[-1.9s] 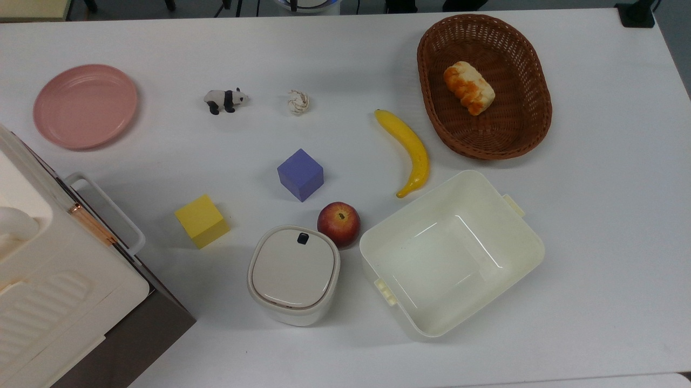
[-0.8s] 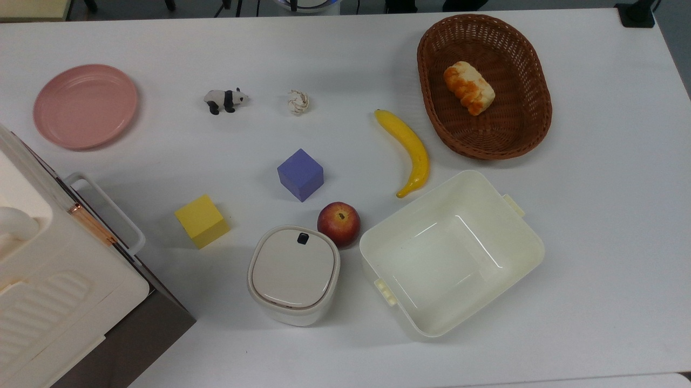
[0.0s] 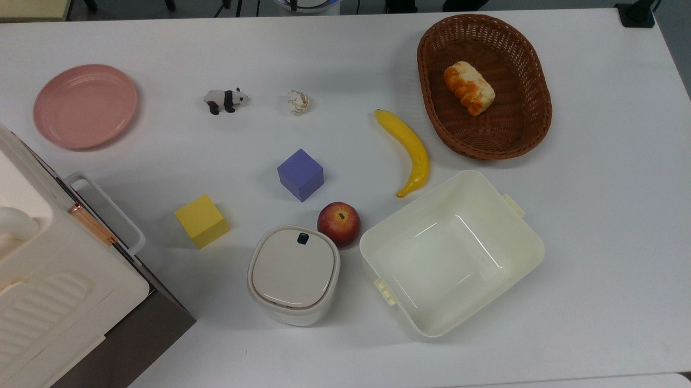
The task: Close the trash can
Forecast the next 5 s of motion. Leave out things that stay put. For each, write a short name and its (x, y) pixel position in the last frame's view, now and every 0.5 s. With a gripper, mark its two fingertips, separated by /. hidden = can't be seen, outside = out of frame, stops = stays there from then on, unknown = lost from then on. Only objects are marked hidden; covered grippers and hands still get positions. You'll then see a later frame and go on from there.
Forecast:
gripper: (231, 9)/(291, 11) (231, 9)/(291, 11) (231, 8)/(291, 10) (229, 7)/(290, 9) (229, 7)/(290, 9) (226, 30)/(287, 34) (223, 48)/(285, 52) (231, 71)/(275, 74) (252, 138)/(252, 138) (266, 202)/(266, 202) (280, 214)/(280, 214)

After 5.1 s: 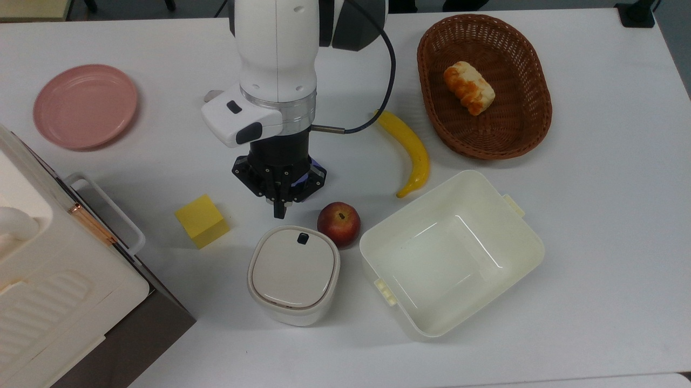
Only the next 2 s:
gripper: (280, 216)/(280, 216) (281, 221)/(281, 221) (267, 195)/(269, 196) (251, 74)/(278, 79) (236, 34)/(296, 44)

